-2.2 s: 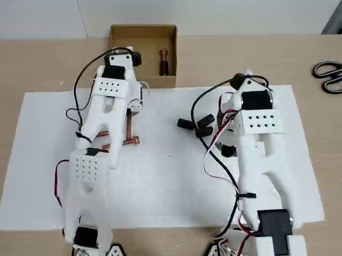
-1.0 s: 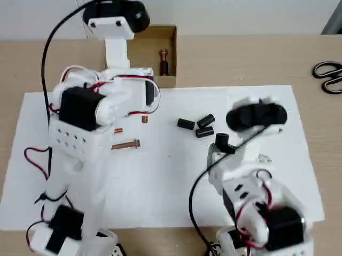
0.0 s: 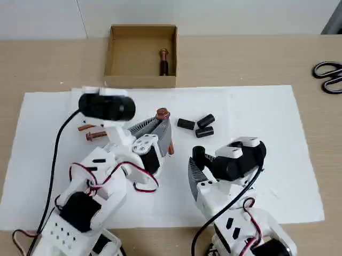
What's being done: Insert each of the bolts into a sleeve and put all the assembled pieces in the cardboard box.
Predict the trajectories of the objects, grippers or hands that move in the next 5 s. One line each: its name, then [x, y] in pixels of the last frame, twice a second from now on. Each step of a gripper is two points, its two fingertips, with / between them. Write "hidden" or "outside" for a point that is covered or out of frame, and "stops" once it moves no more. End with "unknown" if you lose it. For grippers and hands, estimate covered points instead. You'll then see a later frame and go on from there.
copper bolt: [166, 131] [168, 130] [180, 130] [181, 132] [184, 139] [185, 148] [186, 153] [187, 158] [185, 158] [186, 158] [199, 150]
black sleeve: [199, 156] [183, 166] [181, 169] [188, 163] [189, 159] [189, 157] hidden hidden hidden [186, 156] [198, 147]
left gripper: [159, 117]/[168, 118] [160, 117]/[169, 119] [172, 116]/[182, 119] [173, 118]/[183, 121] [176, 125]/[186, 130] [178, 136]/[188, 139] [178, 140]/[190, 145] [177, 140]/[201, 148] [177, 126]/[203, 135] [154, 106]/[175, 109] [141, 95]/[146, 95]
right gripper: [191, 158]/[206, 156] [175, 169]/[190, 164] [173, 172]/[188, 166] [180, 166]/[194, 160] [180, 163]/[194, 152] [180, 161]/[193, 149] [179, 161]/[192, 150] [180, 162]/[194, 151] [178, 162]/[193, 151] [177, 157]/[192, 149] [190, 148]/[205, 144]

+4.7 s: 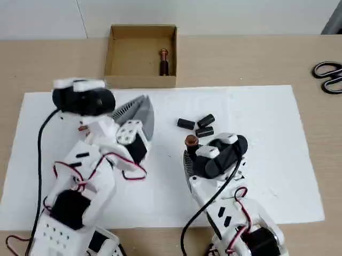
copper bolt: [194, 154] [202, 146] [202, 126] [187, 76] [170, 49] [162, 53] [153, 57] [153, 60] [155, 63] [157, 66] [157, 66]
black sleeve: [193, 151] [201, 144] [202, 126] [187, 77] [170, 49] [161, 53] [153, 56] [153, 59] [155, 62] [157, 65] [157, 65]
left gripper: [143, 96]/[149, 97] [139, 94]/[145, 95] [132, 89]/[138, 89] [128, 87]/[134, 87] [129, 89]/[135, 89] [130, 90]/[136, 90] [130, 90]/[136, 90] [121, 84]/[127, 84] [110, 77]/[116, 77] [98, 70]/[105, 69] [95, 84]/[102, 82]
right gripper: [185, 152]/[200, 147] [193, 146]/[208, 142] [193, 127]/[208, 124] [178, 82]/[193, 78] [163, 54]/[176, 51] [156, 58]/[168, 54] [148, 61]/[159, 57] [155, 59]/[169, 55] [166, 56]/[182, 52] [176, 52]/[196, 49] [169, 63]/[188, 58]

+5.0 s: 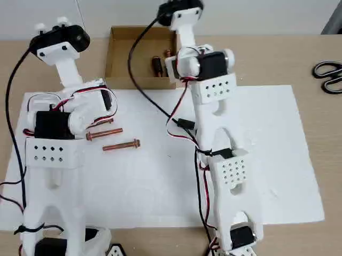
black sleeve: [186, 124] [186, 124] [186, 124] [186, 124] [186, 124] hidden hidden hidden [210, 86] [220, 112] [232, 136]
left gripper: [95, 84]/[102, 82] [96, 89]/[103, 87] [96, 89]/[103, 87] [96, 89]/[103, 87] [96, 89]/[103, 87] [96, 89]/[103, 87] [96, 89]/[103, 87] [96, 89]/[103, 87] [96, 89]/[103, 87] [97, 91]/[103, 92] [99, 110]/[105, 115]
right gripper: [169, 63]/[188, 58] [172, 98]/[188, 90] [179, 113]/[194, 104] [181, 123]/[193, 112] [183, 129]/[191, 117] [184, 129]/[190, 119] [186, 124]/[193, 114] [189, 118]/[197, 109] [201, 97]/[213, 90] [214, 118]/[226, 112] [224, 145]/[239, 135]

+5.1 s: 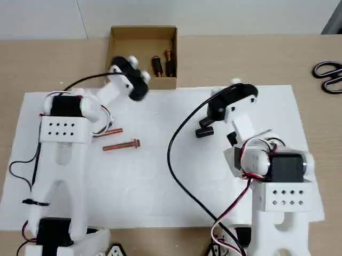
black sleeve: [235, 140] [244, 143] [248, 145] [248, 145] [248, 145] [248, 145] [248, 145] [249, 145] [248, 147] [248, 149] [247, 150]
copper bolt: [122, 145] [122, 145] [122, 145] [122, 145] hidden hidden hidden [119, 135] hidden hidden [119, 135]
left gripper: [100, 114]/[105, 121] [105, 126]/[111, 140] [111, 132]/[117, 150] [117, 134]/[122, 152] [120, 135]/[125, 152] [123, 137]/[126, 151] [123, 131]/[127, 145] [116, 115]/[123, 128] [116, 117]/[124, 129] [118, 123]/[126, 136] [118, 126]/[126, 138]
right gripper: [226, 150]/[242, 139] [235, 152]/[251, 142] [239, 153]/[255, 144] [239, 154]/[255, 145] [239, 154]/[255, 145] [239, 154]/[255, 145] [239, 154]/[255, 145] [239, 152]/[256, 145] [239, 153]/[255, 146] [238, 155]/[255, 148] [238, 156]/[254, 149]

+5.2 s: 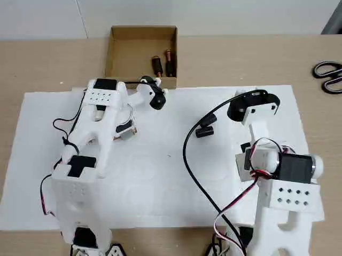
black sleeve: [247, 150] [247, 150] [247, 150] [247, 150] [249, 148] [253, 148] [259, 154] [250, 157] [220, 156] [183, 158] [170, 166]
copper bolt: [119, 135] hidden [119, 135] hidden hidden [119, 108] [114, 108] [114, 128] [119, 147] [125, 145] [130, 145]
copper bolt: [106, 135] hidden hidden [131, 135] stops
left gripper: [118, 127]/[126, 139] [120, 129]/[124, 137] [123, 124]/[127, 131] [126, 115]/[130, 121] [125, 107]/[130, 113] [118, 97]/[126, 101] [108, 93]/[120, 93] [106, 111]/[118, 110] [111, 130]/[121, 128] [116, 127]/[125, 126] [122, 126]/[131, 126]
right gripper: [238, 156]/[254, 149] [238, 156]/[254, 149] [238, 156]/[254, 149] [238, 156]/[254, 149] [239, 155]/[256, 148] [243, 156]/[261, 150] [250, 161]/[267, 158] [242, 165]/[258, 162] [212, 164]/[228, 159] [176, 165]/[191, 159] [164, 173]/[178, 166]

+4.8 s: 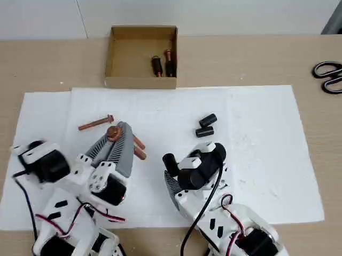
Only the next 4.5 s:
black sleeve: [171, 165] [168, 167] [166, 170] [163, 172] [162, 173] [159, 176] [161, 174] [162, 174] [162, 174] hidden
copper bolt: [127, 143] [133, 147] [139, 150] [144, 152] [143, 150] [144, 150] [147, 151] [153, 157] [158, 164] [164, 171]
left gripper: [119, 125]/[128, 125] [126, 127]/[135, 127] [133, 130]/[142, 130] [139, 131]/[147, 132] [137, 128]/[146, 129] [138, 128]/[147, 129] [142, 130]/[151, 132] [149, 136]/[157, 137] [153, 145]/[161, 146] [159, 152]/[167, 153]
right gripper: [165, 172]/[179, 165] [162, 175]/[176, 167] [159, 177]/[174, 169] [157, 180]/[171, 171] [157, 180]/[171, 171] [154, 183]/[167, 174] [156, 181]/[170, 172] stops

